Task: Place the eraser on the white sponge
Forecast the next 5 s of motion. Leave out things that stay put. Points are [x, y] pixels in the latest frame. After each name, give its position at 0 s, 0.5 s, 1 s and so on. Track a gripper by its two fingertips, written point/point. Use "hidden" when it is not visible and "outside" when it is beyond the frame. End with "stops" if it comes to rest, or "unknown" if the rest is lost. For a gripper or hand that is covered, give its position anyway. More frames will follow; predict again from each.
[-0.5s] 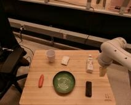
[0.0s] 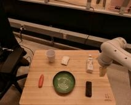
robot's right gripper: [101, 76]/[97, 61] [101, 76]/[97, 61] [101, 76]/[97, 61] [101, 76]/[97, 61] [99, 79]/[96, 64] [99, 81]/[95, 66] [98, 83]/[95, 68] [97, 85]/[94, 70] [97, 87]/[93, 72] [96, 88]/[92, 73] [95, 89]/[92, 74]

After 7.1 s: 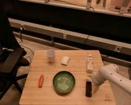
black eraser: [89, 89] [89, 89] [89, 89] [89, 89] [89, 89] [89, 89] [88, 88] [87, 86] [87, 84] [86, 82] [85, 80]
robot's right gripper: [92, 92]/[88, 77] [92, 92]/[88, 77] [94, 92]/[86, 78] [94, 94]/[86, 80] [94, 95]/[86, 81] [94, 94]/[85, 81] [93, 94]/[85, 81] [91, 91]/[86, 84] [88, 87]/[88, 86] [88, 84]/[87, 83] [88, 81]/[87, 80]

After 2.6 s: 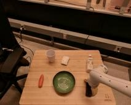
black eraser: [89, 89] [88, 87] [87, 85] [87, 83] [86, 81] [85, 80] [85, 78] [84, 76] [83, 74] [83, 72] [82, 70]
robot's right gripper: [94, 94]/[85, 81] [93, 94]/[85, 81] [90, 90]/[86, 85] [88, 87]/[88, 86] [88, 83]/[87, 83] [88, 80]/[87, 80] [87, 78]/[86, 77] [86, 75]/[85, 74] [85, 72]/[85, 71] [84, 70]/[84, 69] [84, 67]/[83, 67]

